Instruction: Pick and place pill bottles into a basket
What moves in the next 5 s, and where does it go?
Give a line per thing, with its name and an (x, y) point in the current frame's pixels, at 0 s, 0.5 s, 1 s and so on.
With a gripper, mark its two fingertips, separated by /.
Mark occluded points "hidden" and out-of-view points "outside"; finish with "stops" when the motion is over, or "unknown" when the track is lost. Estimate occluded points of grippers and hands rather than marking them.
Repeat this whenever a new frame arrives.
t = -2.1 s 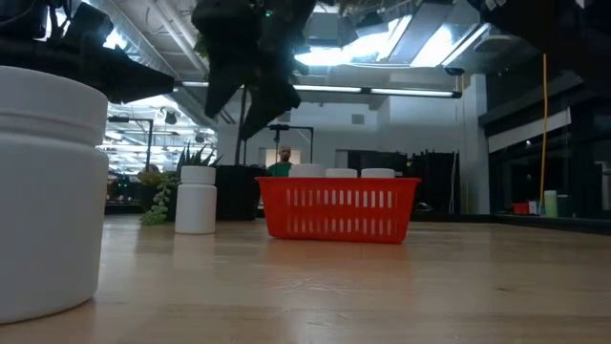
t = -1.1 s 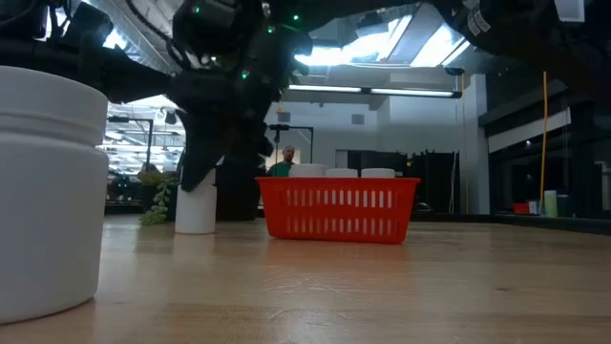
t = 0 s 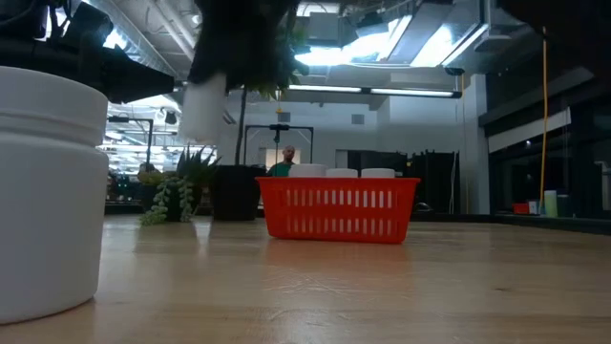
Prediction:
white pill bottle: (202, 109) (305, 71) (333, 109) (346, 143) (346, 177) (335, 184) (336, 198) (332, 199) stops
robot's right gripper: (192, 87)/(204, 99) (333, 50)/(334, 57) (326, 106)/(328, 109) (345, 114)/(350, 120) (335, 157)/(341, 161) (321, 161)/(328, 166) (325, 177)/(331, 182) (323, 182)/(330, 189) (299, 145)/(317, 168) outside/(291, 4) outside

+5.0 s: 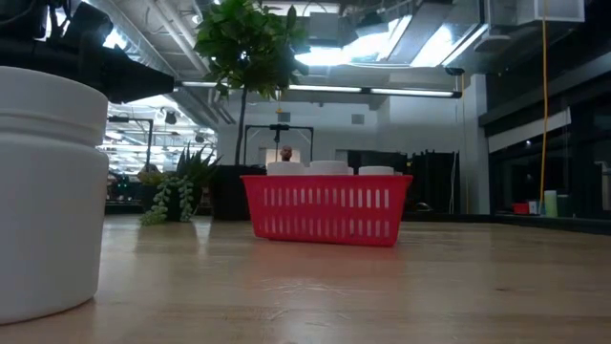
white pill bottle: (36, 195) (36, 195) (36, 195) (35, 195) (35, 195) (160, 52) (333, 32) (371, 73) (374, 121) (372, 160) (363, 182)
robot's right gripper: outside outside/(150, 45) outside/(68, 29) outside/(52, 163) outside/(30, 194) (10, 2)/(76, 57) (351, 12)/(351, 22) (379, 74)/(378, 88) (365, 126)/(364, 135) (361, 157)/(360, 162) (349, 186)/(349, 189)

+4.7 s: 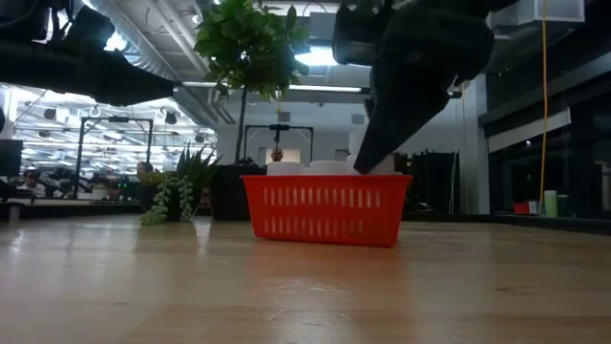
white pill bottle: (329, 200) (317, 199) (313, 199) stops
white pill bottle: (371, 175) (362, 190) (357, 199) stops
robot's right gripper: (357, 172)/(356, 175) (347, 191)/(348, 196) (315, 148)/(323, 163) (307, 62)/(314, 85) outside (452, 23)/(444, 42) (481, 47)/(471, 61) (503, 69)/(486, 83) (483, 99)/(472, 107) (476, 106)/(464, 111) (474, 95)/(463, 102)

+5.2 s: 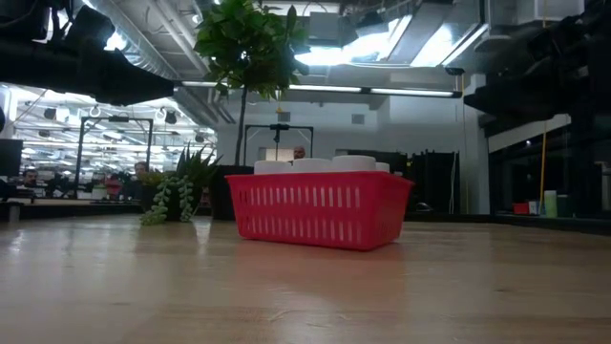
robot's left gripper: (174, 91)/(174, 85) (169, 107)/(164, 104) (160, 71)/(145, 60) (163, 74)/(150, 63) (167, 83)/(151, 71) stops

